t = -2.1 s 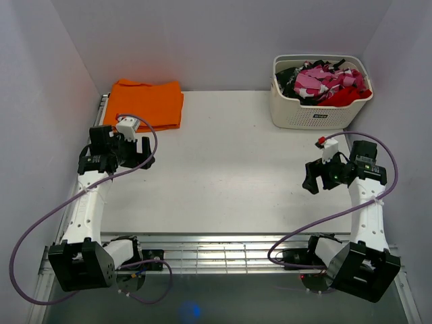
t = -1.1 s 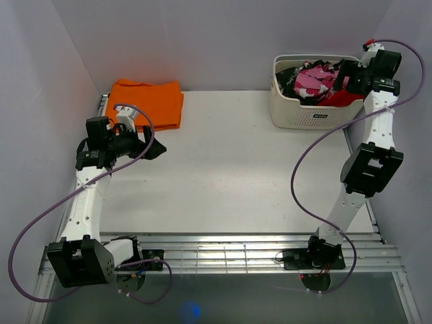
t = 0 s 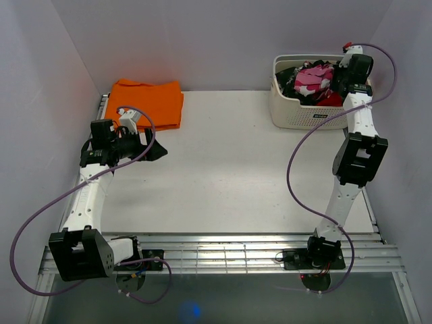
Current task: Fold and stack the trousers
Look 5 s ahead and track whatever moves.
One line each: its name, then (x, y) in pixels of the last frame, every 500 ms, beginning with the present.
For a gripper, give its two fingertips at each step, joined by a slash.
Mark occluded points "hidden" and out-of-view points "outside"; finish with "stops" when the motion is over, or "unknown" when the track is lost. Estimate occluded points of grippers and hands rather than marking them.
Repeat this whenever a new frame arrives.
pink camouflage trousers: (323, 80) (325, 60) (299, 84) (275, 142) (256, 182) (251, 192) (251, 192) (251, 192) (251, 192) (251, 192) (239, 189)
robot's left gripper: (151, 150)/(167, 151) (149, 150)/(166, 151) (145, 141)/(162, 141) (145, 141)/(162, 144) (151, 148)/(166, 155) (231, 169)/(232, 194) (258, 176)/(255, 199) (259, 209)/(248, 225) (260, 195)/(255, 204) (279, 215)/(265, 232) (256, 161)/(256, 161)
robot's right gripper: (332, 81)/(333, 81) (339, 42)/(339, 42) (335, 10)/(336, 10) (248, 139)/(248, 138) (238, 181)/(242, 161) (312, 138)/(328, 131) (307, 166)/(319, 163) (314, 149)/(325, 147) (321, 138)/(332, 137) (325, 129)/(336, 129) (325, 129)/(336, 129)

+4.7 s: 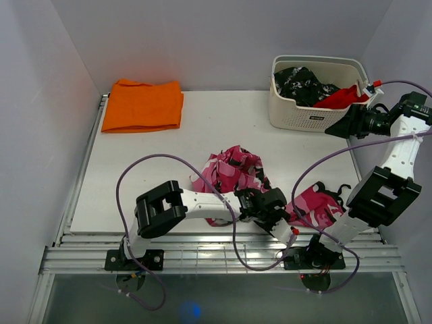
pink camouflage trousers: (251, 192) (233, 187) (215, 181) (203, 175) (208, 170) (231, 163) (231, 163) (231, 160) (238, 163) (234, 174) (214, 181)
robot's left gripper: (276, 211)/(269, 220) (218, 117)/(218, 117) (137, 144)/(137, 144) (141, 157)/(141, 157) (135, 154)/(135, 154) (135, 143)/(144, 141) (206, 156)/(211, 178) (264, 204)/(257, 226) (248, 204)/(248, 204) (172, 152)/(172, 152) (159, 167)/(159, 168)
robot's right gripper: (325, 131)/(336, 130) (324, 128)/(334, 128) (269, 156)/(278, 152) (229, 150)/(240, 147) (235, 148)/(235, 148) (299, 139)/(299, 139) (297, 152)/(297, 152) (305, 146)/(305, 146) (311, 146)/(311, 146) (323, 151)/(323, 151) (316, 156)/(317, 156)

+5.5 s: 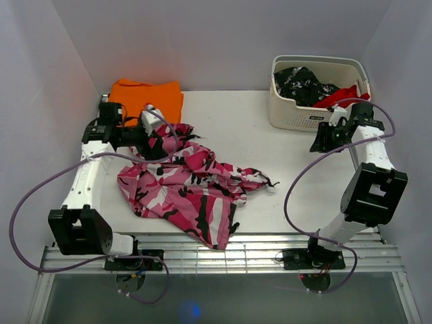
pink camouflage trousers: (189, 186) (189, 186) (189, 186) (203, 184) (215, 182) (215, 182) (215, 182) (208, 178) (204, 176) (202, 176) (208, 173)
robot's left gripper: (159, 137)/(169, 155) (206, 222)/(195, 242) (201, 236)/(195, 244) (190, 181)/(190, 181) (194, 179)/(195, 196) (233, 225)/(225, 239) (233, 232)/(233, 232) (117, 125)/(117, 125) (89, 164)/(96, 164) (90, 149)/(111, 149) (95, 140)/(114, 141)
robot's right gripper: (309, 151)/(318, 151) (255, 179)/(265, 170) (252, 184)/(259, 178) (269, 176)/(269, 176) (283, 164)/(284, 164) (280, 170)/(280, 170) (280, 170)/(280, 170) (290, 171)/(290, 171) (286, 150)/(298, 142) (278, 195)/(288, 196) (288, 176)/(288, 176)

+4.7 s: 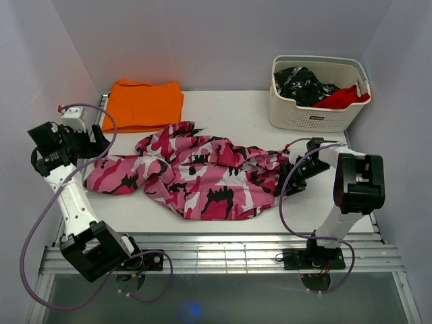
pink camouflage trousers: (202, 176) (210, 171) (219, 174) (225, 177) (225, 177) (223, 165) (220, 163) (222, 166) (223, 167) (228, 174) (238, 182)
robot's left gripper: (89, 142)/(110, 143) (101, 143)/(119, 145) (111, 163)/(128, 168) (113, 167)/(128, 169) (126, 170)/(135, 172) (90, 133)/(90, 133) (85, 140)/(85, 140) (86, 140)/(93, 143) (106, 159)/(114, 161) (105, 197)/(110, 197) (98, 163)/(109, 169)
robot's right gripper: (275, 195)/(282, 195) (303, 163)/(303, 163) (314, 195)/(334, 185) (290, 183)/(305, 176) (293, 196)/(309, 188) (309, 193)/(327, 186) (319, 191)/(339, 185) (321, 187)/(340, 180) (326, 186)/(335, 182) (332, 211)/(340, 206) (331, 189)/(343, 178)

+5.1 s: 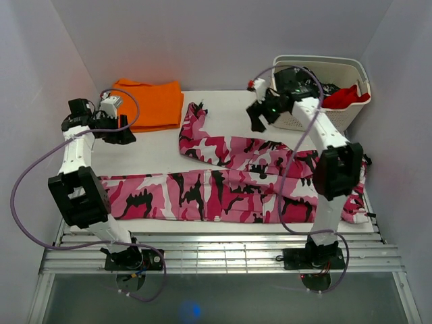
pink camouflage trousers: (240, 184) (240, 184) (240, 184) (240, 184) (245, 189) (246, 190) (246, 191) (244, 191) (236, 186) (219, 187) (218, 187)
robot's left gripper: (125, 136)/(136, 139) (127, 149)/(139, 151) (125, 151)/(137, 153) (107, 137)/(121, 136) (143, 152)/(153, 163) (196, 182)/(196, 201) (216, 195)/(212, 209) (210, 191)/(210, 191) (164, 147)/(164, 147) (121, 135)/(121, 135) (118, 138)/(124, 140)
robot's right gripper: (251, 130)/(263, 117) (199, 129)/(212, 120) (195, 135)/(196, 134) (191, 131)/(191, 131) (246, 211)/(246, 211) (247, 207)/(247, 207) (245, 203)/(245, 203) (244, 185)/(247, 173) (289, 173)/(295, 164) (304, 192)/(310, 184) (302, 200)/(308, 190)

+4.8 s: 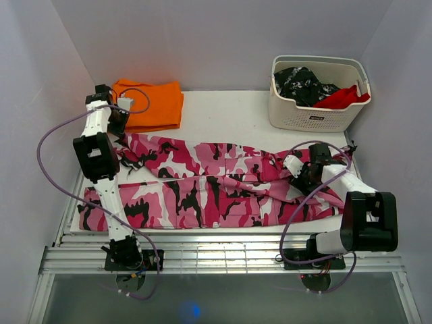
robot's left gripper: (123, 138)/(123, 138) (116, 121)/(134, 128) (187, 150)/(198, 161) (171, 156)/(182, 163) (114, 156)/(125, 164) (129, 159)/(135, 171) (140, 166)/(140, 166) (134, 158)/(134, 158) (96, 139)/(96, 139) (57, 142)/(58, 142) (76, 143)/(77, 143)
robot's right gripper: (305, 194)/(311, 185) (308, 156)/(318, 147) (328, 156)/(342, 153) (315, 162)/(324, 147) (309, 163)/(312, 149) (307, 164)/(308, 152) (307, 167)/(307, 155) (303, 164)/(303, 161) (314, 147)/(314, 147) (322, 147)/(322, 146) (302, 142)/(302, 142)

